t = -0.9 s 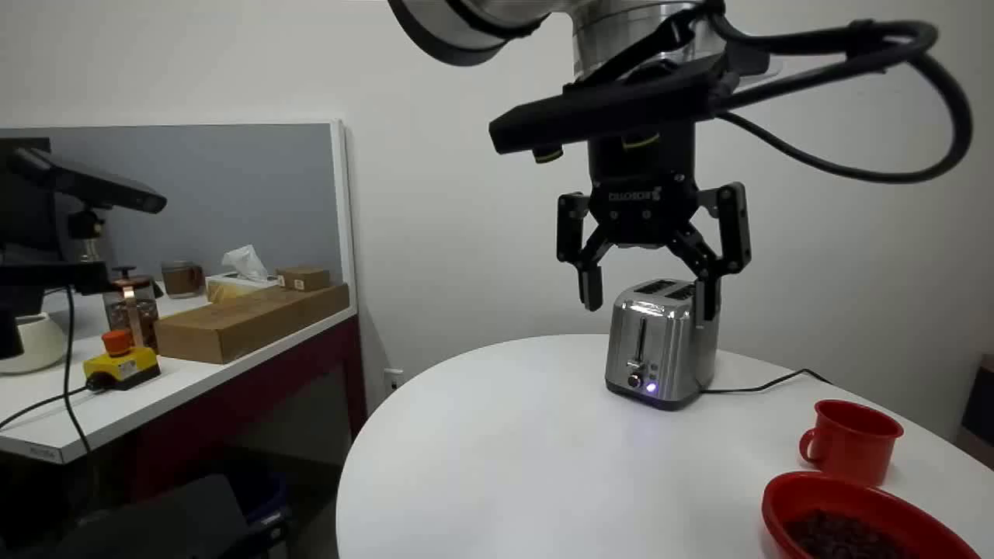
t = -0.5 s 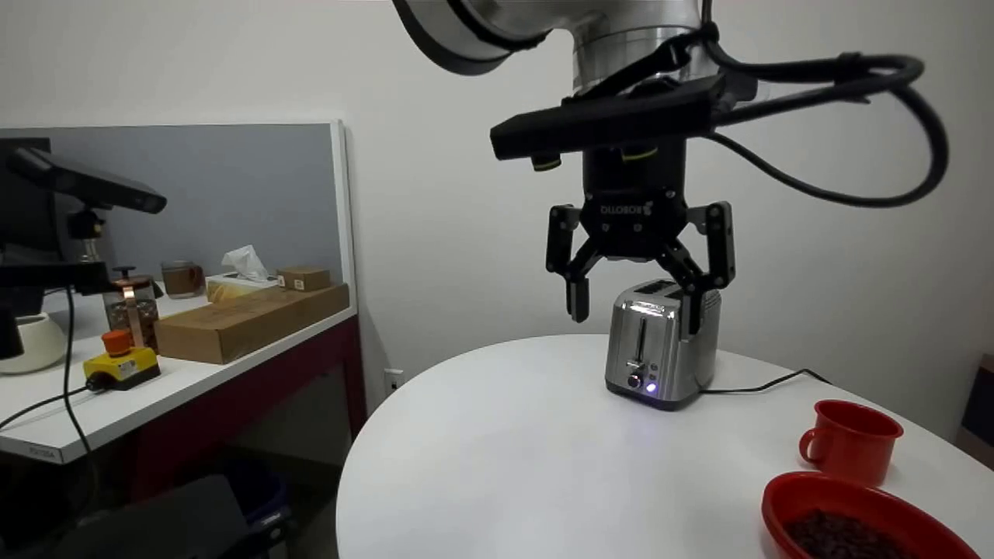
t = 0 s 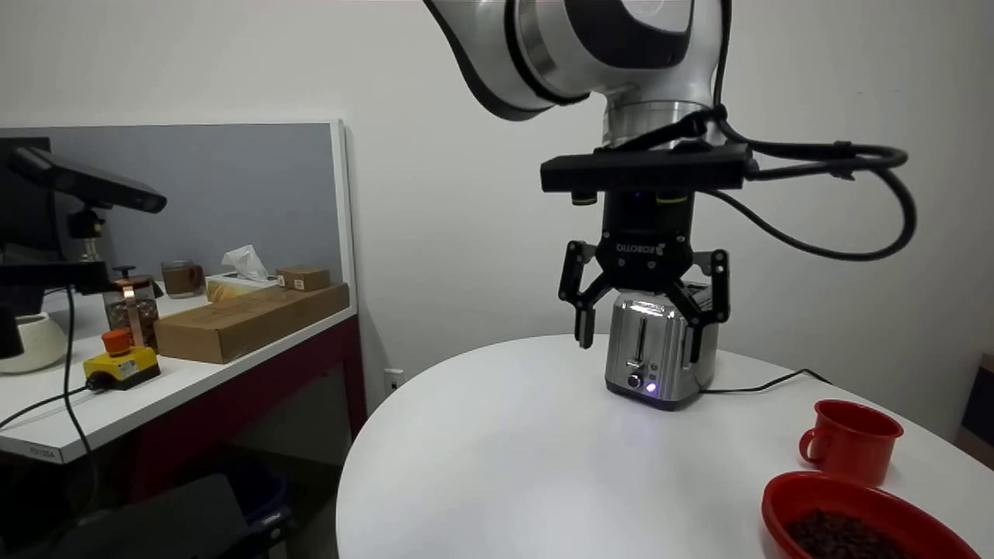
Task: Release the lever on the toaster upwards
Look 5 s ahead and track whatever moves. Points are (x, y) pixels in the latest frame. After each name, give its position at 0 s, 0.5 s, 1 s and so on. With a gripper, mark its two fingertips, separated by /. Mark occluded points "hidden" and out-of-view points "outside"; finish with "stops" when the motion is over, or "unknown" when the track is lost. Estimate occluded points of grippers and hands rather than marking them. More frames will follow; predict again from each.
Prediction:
gripper: (684, 369)/(591, 351) (709, 396)/(627, 385) (724, 424)/(649, 413) (727, 421)/(659, 410) (722, 419)/(659, 408) (720, 420)/(660, 410) (712, 414)/(655, 404) (707, 412)/(651, 403) (707, 408)/(652, 400) (708, 409)/(654, 401) (707, 399)/(654, 393)

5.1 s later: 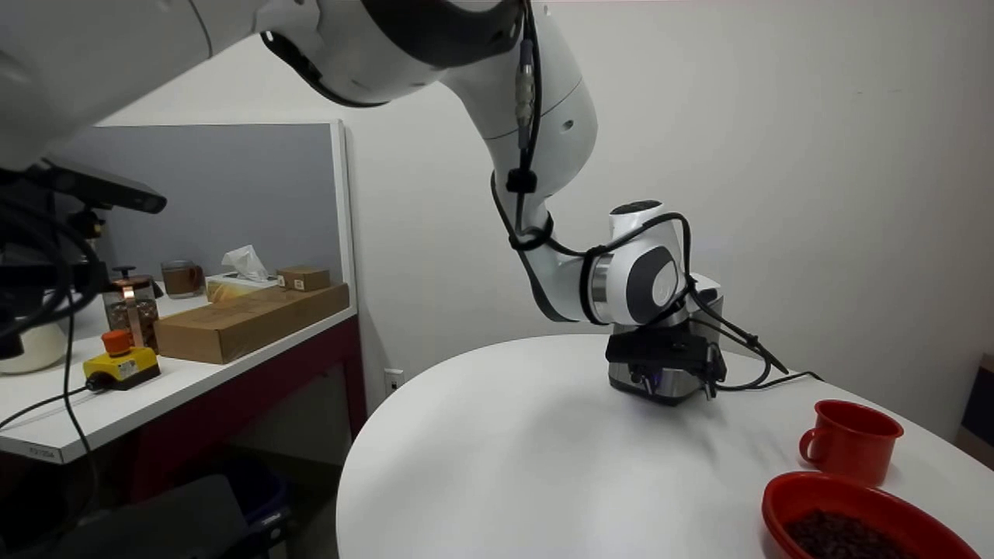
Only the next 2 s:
gripper: (708, 397)/(655, 391) (710, 393)/(657, 388) (694, 388)/(639, 380) (679, 370)/(620, 362) (630, 362)/(572, 348)

